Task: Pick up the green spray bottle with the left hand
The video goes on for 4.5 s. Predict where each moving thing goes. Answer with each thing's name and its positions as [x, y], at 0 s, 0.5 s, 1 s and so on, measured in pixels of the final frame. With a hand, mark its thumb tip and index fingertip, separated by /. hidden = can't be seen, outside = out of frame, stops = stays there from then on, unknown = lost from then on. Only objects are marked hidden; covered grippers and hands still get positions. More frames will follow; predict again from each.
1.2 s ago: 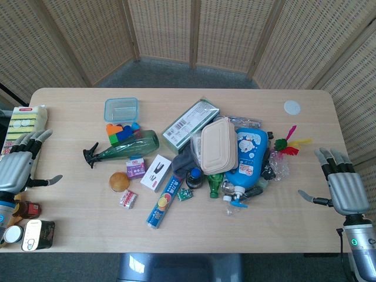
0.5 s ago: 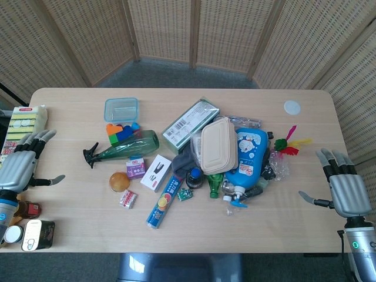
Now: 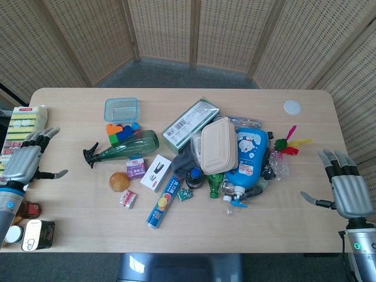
green spray bottle: [126, 147] [126, 147] [126, 147] [128, 146] [129, 144] [129, 144] [130, 144] [133, 143] [132, 133] [126, 109]
multicoloured toy blocks: [123, 133] [123, 133] [123, 133] [125, 131] [128, 128] stops
clear container with blue lid: [121, 110] [121, 110] [121, 110] [122, 108] [123, 105] stops
left robot hand: [67, 171]/[59, 129] [89, 168]/[84, 131] [105, 170]/[103, 136] [112, 167]/[110, 135] [117, 168]/[114, 136] [118, 166]/[117, 138] [118, 159]/[118, 137] [121, 156]/[119, 136] [117, 147]/[117, 128] [106, 125]/[110, 102]
right robot hand: [301, 192]/[319, 152] [307, 194]/[326, 153] [312, 196]/[333, 155] [315, 198]/[338, 157] [318, 199]/[342, 158] [320, 200]/[345, 159] [322, 200]/[348, 160] [323, 200]/[350, 160] [321, 200]/[347, 159] [318, 200]/[343, 159]

